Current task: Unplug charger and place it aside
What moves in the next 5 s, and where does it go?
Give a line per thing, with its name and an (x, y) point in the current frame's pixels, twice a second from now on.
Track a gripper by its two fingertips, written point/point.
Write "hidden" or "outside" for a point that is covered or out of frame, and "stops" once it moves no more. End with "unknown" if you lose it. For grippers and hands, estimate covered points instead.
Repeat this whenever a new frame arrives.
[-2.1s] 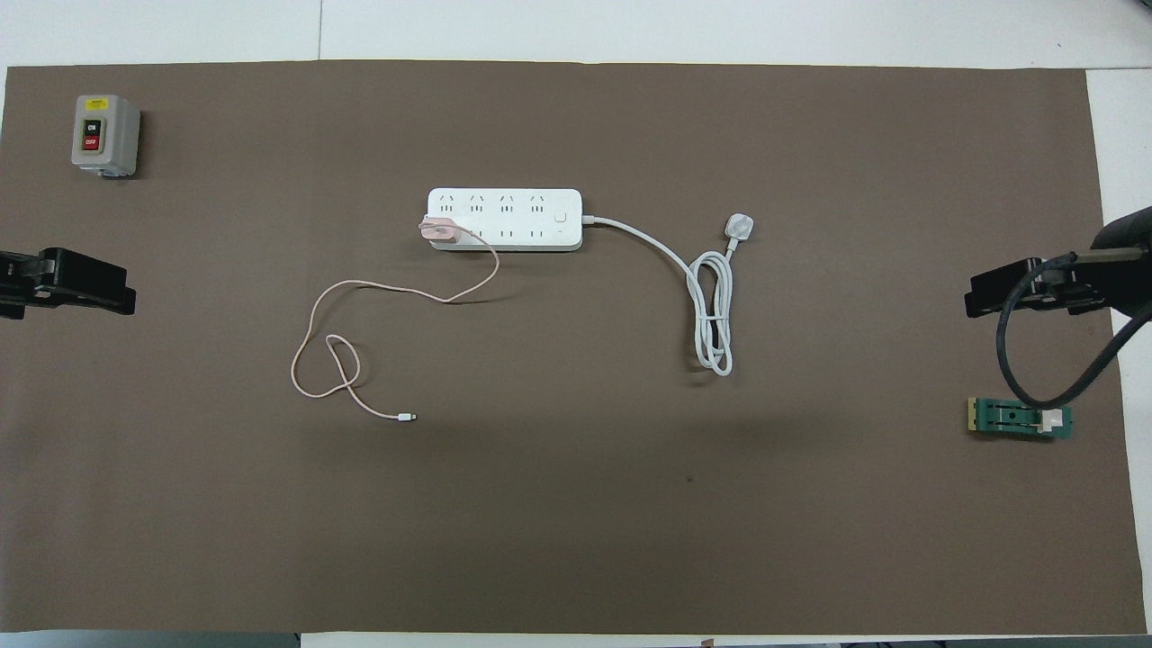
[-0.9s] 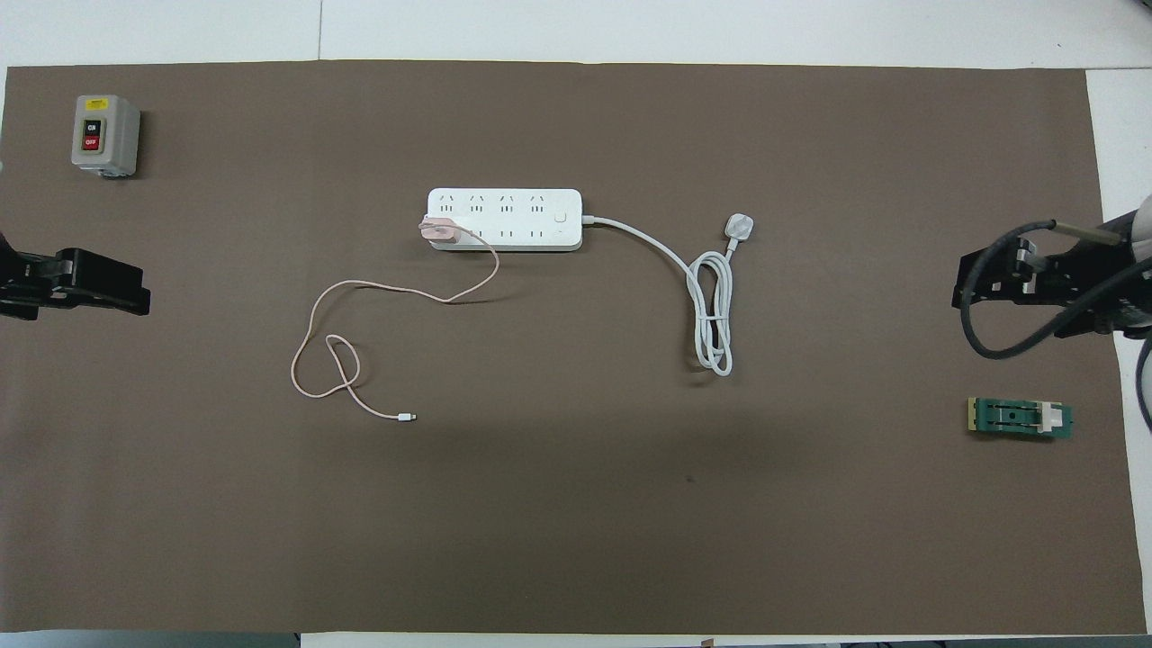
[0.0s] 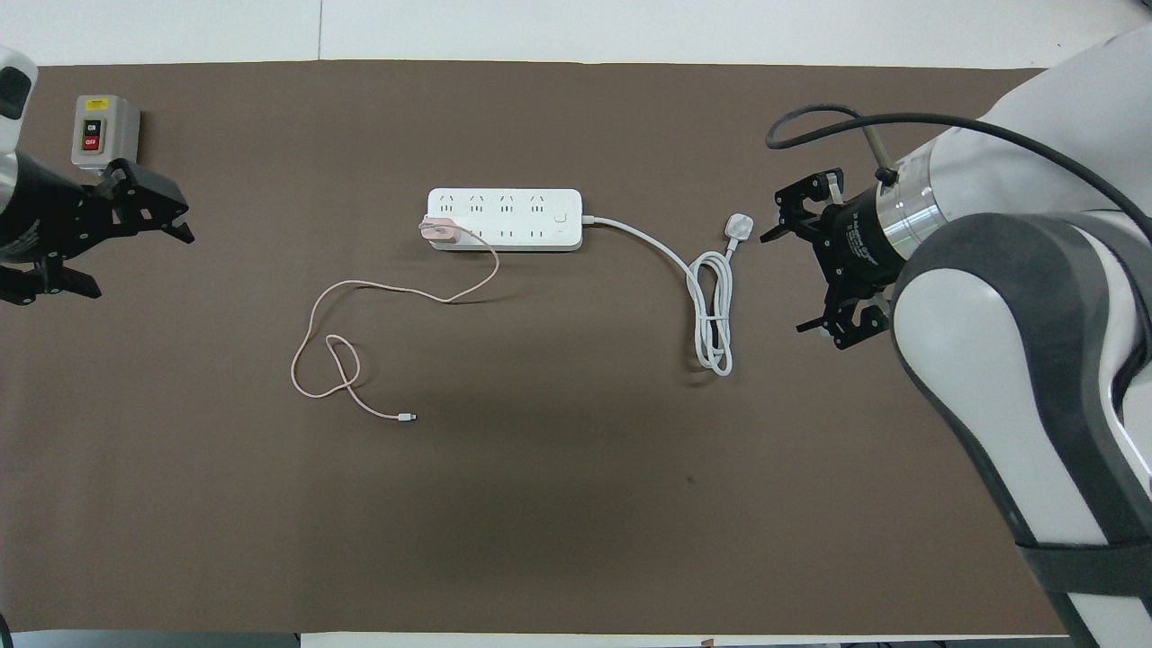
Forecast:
robot's left gripper: (180, 233)/(92, 285) (335, 179)/(288, 252) (403, 170)/(390, 242) (420, 182)/(408, 248) (431, 182)/(420, 246) (435, 186)/(424, 248) (445, 196)/(436, 246) (445, 213)/(441, 235) stops
robot's right gripper: (803, 322)/(769, 241) (704, 287)/(679, 212) (626, 270)/(610, 203) (605, 259)/(593, 195) (584, 264)/(575, 201) (577, 262)/(570, 200) (578, 260)/(572, 199) (572, 248)/(565, 187) (574, 243)/(567, 181) (587, 233)/(581, 172) (586, 235)/(581, 174)

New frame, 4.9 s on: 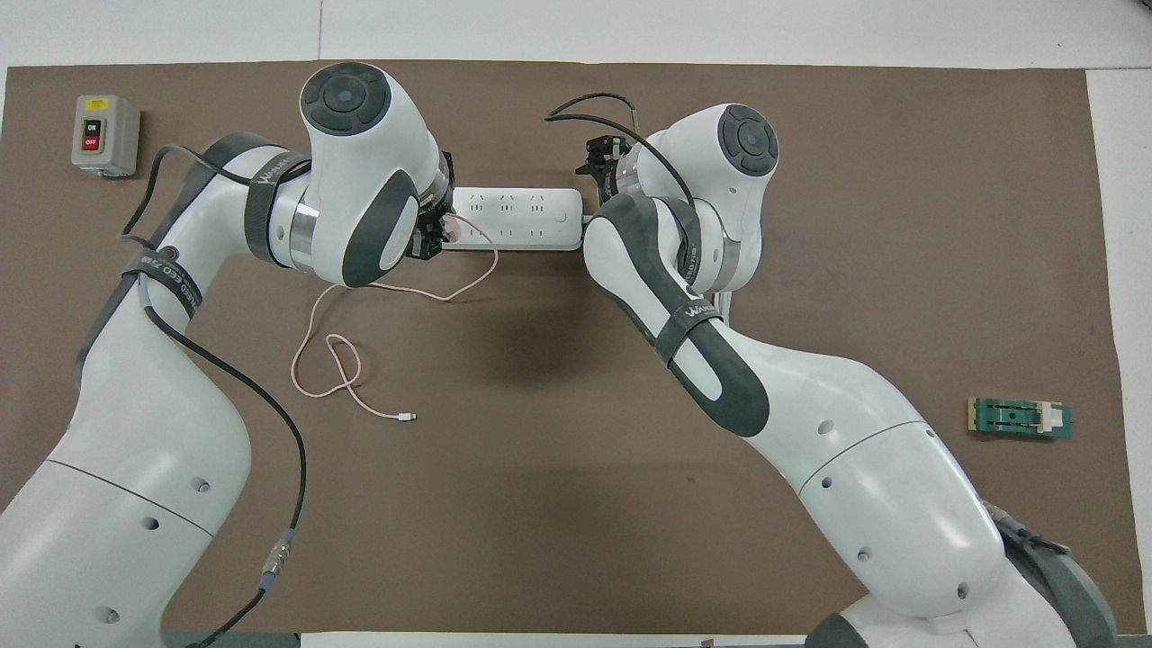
pink charger with cable: (439, 229) (439, 229) (439, 229) (439, 229) (439, 229) (439, 229) (439, 229) (438, 228) (425, 225) (389, 223) (346, 229)
robot's left gripper: (445, 212)/(440, 234) (445, 212)/(440, 234) (445, 212)/(440, 234) (445, 212)/(440, 234) (444, 212)/(439, 234) (444, 212)/(439, 234) (445, 213)/(440, 234) (445, 213)/(439, 234) (442, 213)/(437, 235) (381, 206)/(373, 230) (353, 215)/(334, 235)
robot's right gripper: (587, 234)/(581, 174) (578, 234)/(571, 172) (555, 243)/(548, 180) (556, 246)/(550, 185) (557, 245)/(552, 184) (564, 246)/(560, 186) stops

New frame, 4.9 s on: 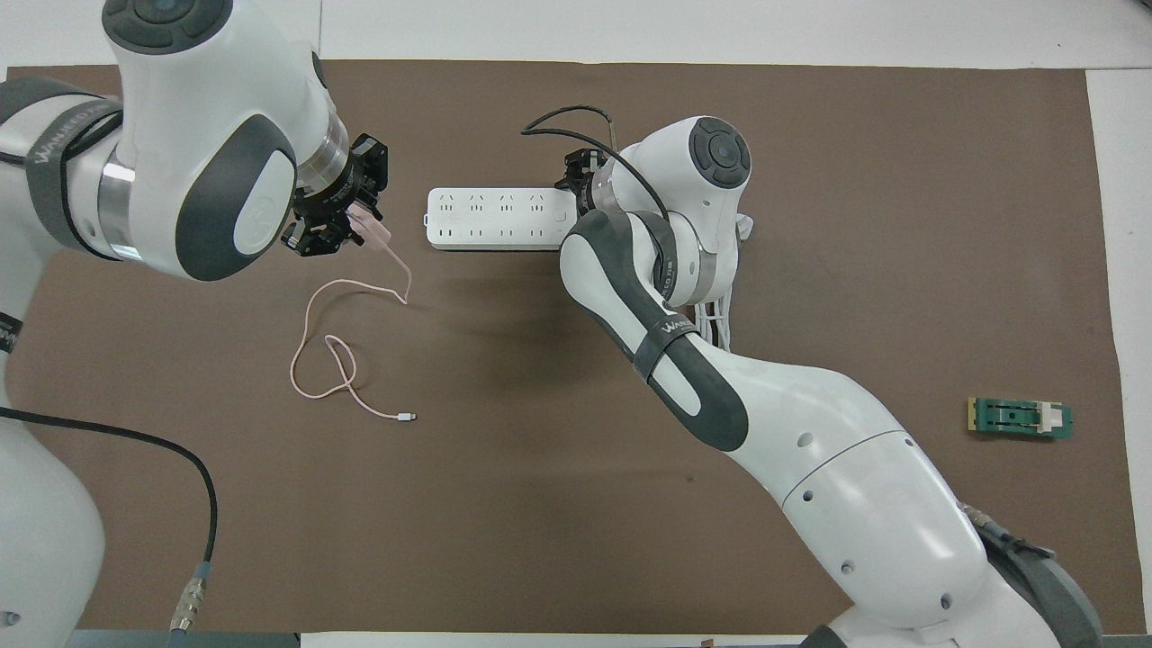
pink charger with cable: (365, 227) (299, 240) (272, 292) (292, 373) (309, 388) (282, 388) (272, 385) stops
robot's left gripper: (369, 214)/(353, 235) (308, 225)/(283, 239) (274, 282)/(248, 291) (298, 369)/(273, 373) (327, 381)/(304, 385) (260, 395)/(214, 400) (171, 363)/(95, 373) (52, 301)/outside (5, 290)/outside (93, 297)/outside (120, 301)/(17, 306)
robot's right gripper: (565, 245)/(561, 188) (572, 229)/(567, 165) (601, 209)/(597, 139) (610, 194)/(609, 119) (680, 214)/(647, 146) (838, 217)/(767, 185) (897, 219)/(814, 210) (941, 244)/(851, 236) (984, 246)/(889, 239) (1034, 276)/(935, 271) (1070, 280)/(971, 283)

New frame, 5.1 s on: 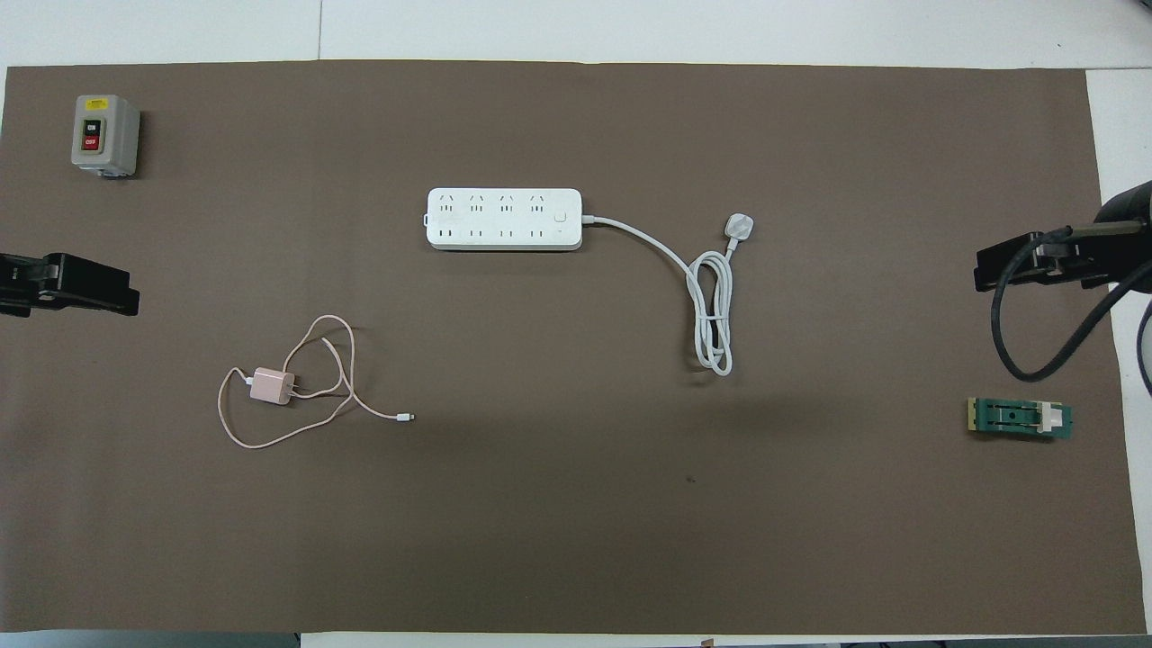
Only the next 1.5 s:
robot's right gripper: (1084, 276)/(985, 279) (1089, 272)/(991, 274) (1110, 270)/(1014, 274) (1111, 268)/(1015, 273)

